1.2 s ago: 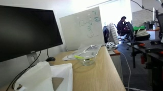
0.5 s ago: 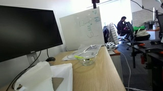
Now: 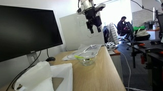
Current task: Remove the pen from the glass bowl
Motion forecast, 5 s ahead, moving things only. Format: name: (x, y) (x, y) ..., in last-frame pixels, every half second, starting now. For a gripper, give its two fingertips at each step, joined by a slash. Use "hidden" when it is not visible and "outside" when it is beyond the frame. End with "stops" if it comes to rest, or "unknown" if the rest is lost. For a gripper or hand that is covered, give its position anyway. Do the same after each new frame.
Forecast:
yellow highlighter pen: (83, 58) (83, 58) (83, 58) (83, 58) (83, 58) (83, 58) (82, 56) (84, 47) (91, 50) (97, 66) (98, 77)
gripper: (92, 34)/(99, 32) (91, 35)/(98, 34) (88, 45)/(95, 46) (85, 51)/(91, 53) (85, 56)/(91, 58) (86, 58)/(89, 59) (85, 58)/(87, 58) (87, 46)/(88, 46) (94, 48)/(96, 48) (102, 64)/(105, 64) (94, 67)/(102, 66)

